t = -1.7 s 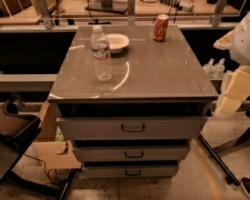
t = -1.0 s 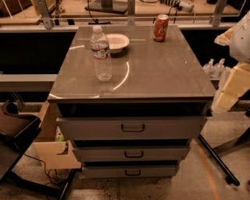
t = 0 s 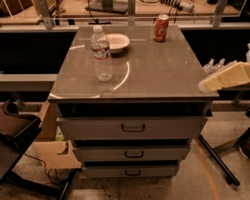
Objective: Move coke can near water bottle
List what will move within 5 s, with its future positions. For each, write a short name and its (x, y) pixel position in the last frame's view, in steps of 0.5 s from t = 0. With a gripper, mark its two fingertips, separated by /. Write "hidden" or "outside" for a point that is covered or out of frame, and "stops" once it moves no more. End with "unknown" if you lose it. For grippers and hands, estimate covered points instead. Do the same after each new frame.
robot gripper with cream fingers: (201, 87)/(248, 46) (201, 71)/(248, 43) (200, 56)/(247, 39) (200, 46)/(247, 37) (188, 41)/(235, 30) (172, 35)/(220, 23) (163, 30)/(210, 17) (158, 32)/(201, 18) (155, 32)/(195, 18) (154, 32)/(192, 18) (152, 31)/(189, 19)

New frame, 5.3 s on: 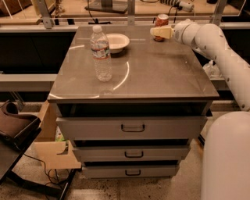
red coke can: (161, 28) (161, 28) (161, 28) (161, 28) (161, 28) (157, 28) (155, 28) (155, 28) (156, 27) (163, 20) (170, 14)
robot gripper with cream fingers: (152, 31)/(187, 20) (149, 31)/(185, 20) (147, 31)/(182, 21) (143, 32)/(175, 23) (144, 31)/(173, 23) (148, 30)/(166, 25) (149, 29)/(162, 25) (149, 29)/(162, 25) (150, 28)/(163, 24) (156, 21)/(170, 17) (163, 16)/(178, 12)

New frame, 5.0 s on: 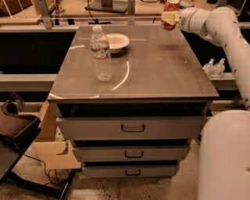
red coke can: (170, 14) (181, 9) (180, 20) (175, 40) (166, 53) (157, 55) (147, 57) (140, 60) (133, 64) (130, 65) (128, 65)
robot gripper with cream fingers: (163, 16)/(178, 12) (173, 10)/(189, 6) (172, 22)/(189, 17) (165, 42)/(184, 36) (156, 56)/(175, 49) (147, 59)/(165, 51) (138, 61)/(154, 52) (132, 64)/(145, 54) (125, 68)/(137, 57) (123, 69)/(134, 58) (121, 70)/(132, 58)

